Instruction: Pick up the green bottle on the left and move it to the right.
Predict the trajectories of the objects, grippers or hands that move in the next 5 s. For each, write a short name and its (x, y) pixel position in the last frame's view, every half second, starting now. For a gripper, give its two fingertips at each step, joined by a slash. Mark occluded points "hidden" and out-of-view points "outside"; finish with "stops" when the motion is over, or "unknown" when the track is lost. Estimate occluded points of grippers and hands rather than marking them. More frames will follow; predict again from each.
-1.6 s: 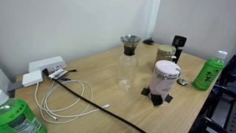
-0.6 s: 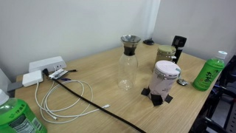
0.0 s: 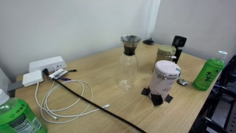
green tea bottle with white cap: (18, 119) (18, 119) (18, 119) (18, 119) (18, 119) (18, 119) (18, 119) (18, 119) (18, 119) (18, 119) (18, 113)
gripper: outside outside outside (37, 4)/(1, 9) outside outside outside outside outside (2, 90)/outside outside

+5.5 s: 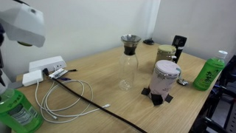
green tea bottle with white cap: (16, 110) (38, 69) (64, 39) (83, 32) (88, 31) (97, 29) (118, 31) (135, 38) (135, 39) (133, 41) (130, 45)
gripper: outside (15, 46)/(13, 54) (58, 18)/(56, 24) (81, 13)/(77, 18) (80, 14)/(76, 18) (94, 11)/(89, 15) (117, 17)/(113, 21) (132, 23)/(127, 27) (133, 23)/(127, 27) (131, 27)/(126, 29) (131, 33)/(126, 34)

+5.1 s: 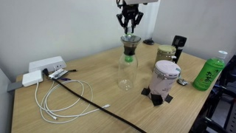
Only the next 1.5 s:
green tea bottle with white cap: (129, 46) (134, 48) (137, 49) (137, 51)
gripper: (131, 33)/(126, 34) (137, 35)/(132, 37) (138, 37)/(133, 39) (140, 36)/(132, 39)

